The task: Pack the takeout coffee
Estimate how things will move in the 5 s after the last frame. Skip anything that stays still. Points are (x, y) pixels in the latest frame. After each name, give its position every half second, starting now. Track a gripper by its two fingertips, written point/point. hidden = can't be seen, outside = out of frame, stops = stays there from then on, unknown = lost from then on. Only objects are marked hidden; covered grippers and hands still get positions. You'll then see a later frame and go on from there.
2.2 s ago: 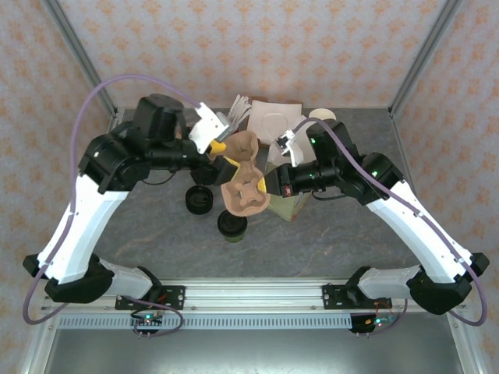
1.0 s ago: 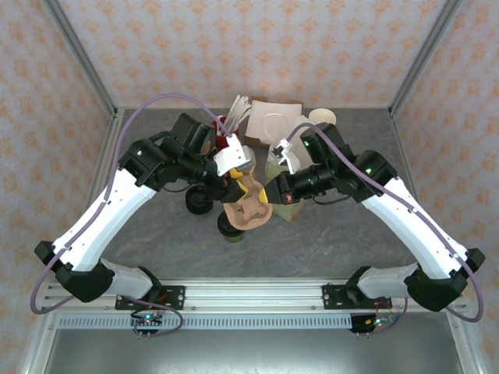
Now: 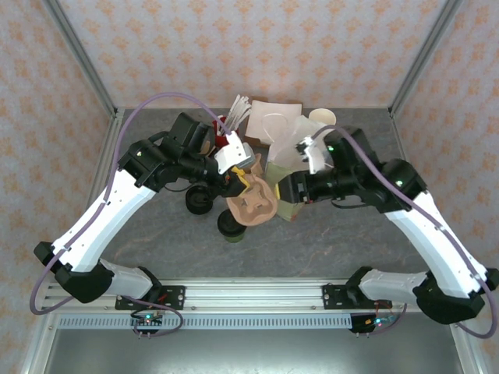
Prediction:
brown pulp cup carrier: (251, 191) (252, 183) (253, 180) (254, 176) (264, 172) (281, 175) (282, 182) (282, 188) (283, 195) (286, 200) (286, 203)
green and white paper bag: (295, 170) (296, 168) (295, 168) (295, 170) (294, 182) (291, 202) stops
robot's left gripper: (246, 180)/(249, 186) (246, 170)/(249, 177) (245, 169)/(248, 176) (245, 166)/(249, 173) (253, 158)/(255, 165) (275, 158)/(277, 163) (280, 173)/(282, 177) (278, 178)/(280, 182) (279, 180)/(281, 184) (279, 186)/(282, 191) (280, 189)/(283, 194)
robot's right gripper: (277, 191)/(286, 190) (312, 158)/(328, 163) (312, 153)/(331, 159) (315, 161)/(323, 163) (316, 164)/(316, 164) (309, 181)/(309, 181) (309, 183)/(309, 183) (310, 185)/(310, 185) (308, 189)/(308, 189) (307, 186)/(307, 186) (304, 187)/(304, 187)

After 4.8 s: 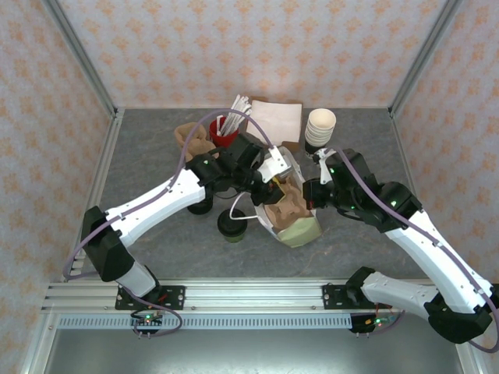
brown pulp cup carrier: (286, 203) (286, 203) (289, 203) (296, 204) (303, 204) (309, 205) (315, 206) (298, 201) (281, 195) (271, 195) (270, 195)
green and white paper bag: (287, 201) (288, 200) (291, 201) (296, 202) (302, 204) (308, 205) (316, 206) (304, 198) (292, 190) (285, 192) (284, 195)
robot's left gripper: (281, 189)/(284, 194) (280, 189)/(283, 195) (288, 190)/(291, 196) (295, 193)/(298, 200) (300, 197)/(303, 204) (308, 203)/(311, 211) (309, 202)/(315, 217) (301, 179)/(310, 203) (255, 153)/(278, 171) (241, 170)/(265, 180) (245, 171)/(268, 181)
robot's right gripper: (305, 187)/(305, 187) (304, 187)/(304, 187) (305, 188)/(305, 188) (314, 189)/(314, 189) (318, 188)/(318, 188) (323, 190)/(323, 190) (326, 190)/(326, 190) (328, 189)/(328, 189) (319, 186)/(319, 186) (310, 196)/(310, 196) (310, 199)/(310, 199)

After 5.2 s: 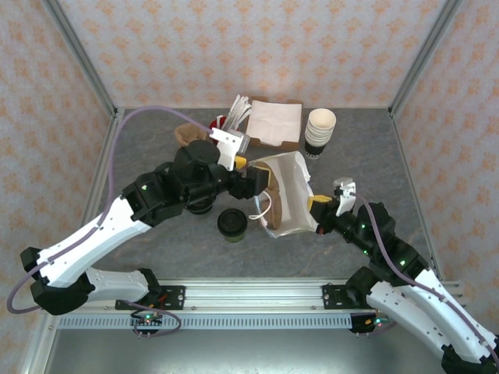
brown pulp cup carrier: (270, 195) (278, 194) (286, 189) (293, 185) (294, 187) (290, 189) (283, 190) (276, 192) (275, 195) stops
green and white paper bag: (284, 194) (290, 190) (290, 187) (291, 185) (292, 182) (293, 182) (291, 184) (284, 189) (278, 192) stops
robot's left gripper: (246, 161)/(268, 171) (285, 162)/(308, 173) (286, 187)/(308, 189) (275, 189)/(290, 188) (284, 190)/(299, 189) (281, 187)/(298, 186) (277, 182)/(296, 181) (276, 185)/(294, 185) (271, 159)/(291, 163) (257, 144)/(279, 150) (268, 147)/(288, 152)
robot's right gripper: (310, 198)/(310, 198) (314, 193)/(314, 193) (317, 189)/(317, 189) (317, 188)/(317, 188) (315, 188)/(315, 188) (316, 188)/(316, 188) (321, 187)/(321, 187) (317, 180)/(330, 188) (307, 141)/(323, 149) (293, 147)/(312, 151) (294, 152)/(295, 152)

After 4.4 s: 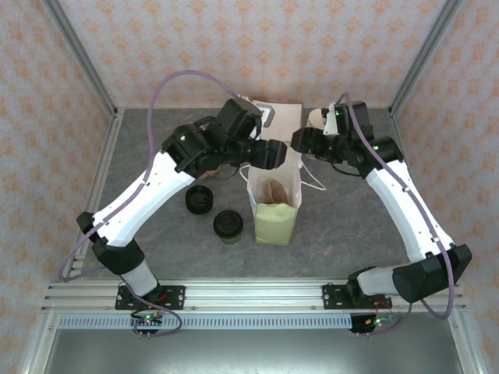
robot's left gripper: (259, 146)/(281, 152) (265, 147)/(285, 153) (276, 153)/(290, 158) (275, 176)/(283, 178) (277, 176)/(285, 178) (277, 182)/(284, 184) (274, 191)/(281, 195) (273, 188)/(282, 193) (275, 193)/(281, 196) (273, 196)/(279, 199) (275, 200)/(281, 204)
robot's right gripper: (294, 142)/(312, 147) (292, 157)/(299, 158) (296, 143)/(296, 143) (304, 149)/(304, 149) (308, 153)/(308, 153) (308, 157)/(308, 157) (313, 164)/(313, 164) (314, 163)/(314, 163) (310, 167)/(310, 167) (312, 167)/(312, 167) (312, 171)/(312, 171)

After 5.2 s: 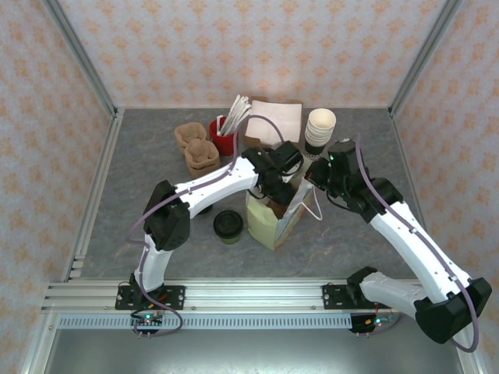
green and white paper bag: (277, 201) (276, 194) (279, 199) (279, 199) (279, 199) (280, 193) (281, 189) (280, 189) (280, 190) (281, 193) (281, 196)
robot's left gripper: (277, 194)/(286, 200) (282, 189)/(289, 193) (280, 204)/(287, 208) (281, 208)/(288, 212) (282, 209)/(291, 214) (285, 185)/(298, 192) (276, 157)/(294, 165) (236, 137)/(257, 142) (224, 156)/(246, 159) (208, 205)/(236, 211) (214, 215)/(240, 223)
robot's right gripper: (311, 169)/(311, 169) (306, 158)/(306, 158) (313, 171)/(313, 171) (314, 173)/(314, 173) (315, 174)/(315, 174) (317, 163)/(317, 163) (312, 157)/(312, 157) (305, 154)/(305, 154) (308, 156)/(308, 156) (310, 160)/(310, 160) (313, 165)/(313, 165)

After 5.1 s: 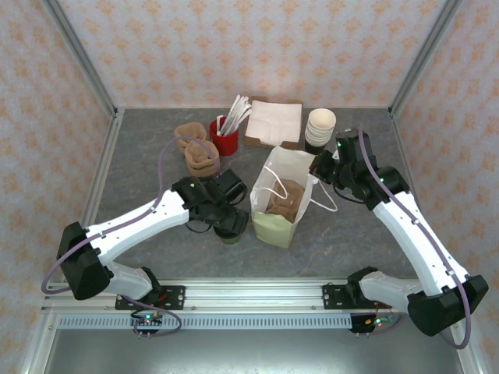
green coffee cup with black lid: (228, 227) (228, 227) (228, 227) (228, 228) (228, 229) (227, 231) (226, 231) (226, 231) (227, 230) (229, 205) (234, 164)
robot's left gripper: (214, 216)/(240, 223) (216, 219)/(240, 227) (215, 222)/(239, 229) (217, 222)/(237, 228) (215, 223)/(238, 229) (215, 222)/(239, 229) (210, 226)/(234, 233) (213, 226)/(234, 232) (216, 225)/(235, 231) (224, 205)/(242, 211) (213, 161)/(235, 166)

